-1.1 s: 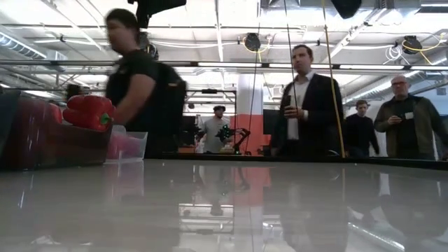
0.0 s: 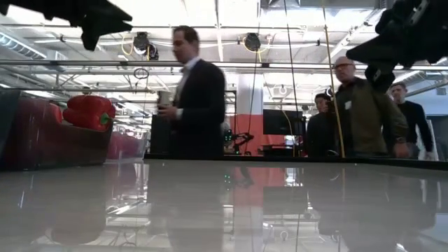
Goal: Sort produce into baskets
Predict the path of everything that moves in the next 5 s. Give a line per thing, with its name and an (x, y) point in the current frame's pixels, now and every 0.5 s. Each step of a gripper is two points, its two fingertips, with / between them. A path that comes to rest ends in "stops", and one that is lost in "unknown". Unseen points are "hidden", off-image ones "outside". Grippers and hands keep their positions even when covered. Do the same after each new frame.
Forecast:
robot's left gripper: (133, 27)/(133, 19) (123, 41)/(123, 40) (124, 60)/(124, 59) (123, 76)/(123, 75) (120, 82)/(119, 81) stops
robot's right gripper: (345, 56)/(345, 56) (348, 75)/(348, 75) (350, 90)/(350, 90) (356, 97)/(356, 97) (359, 106)/(359, 106) stops

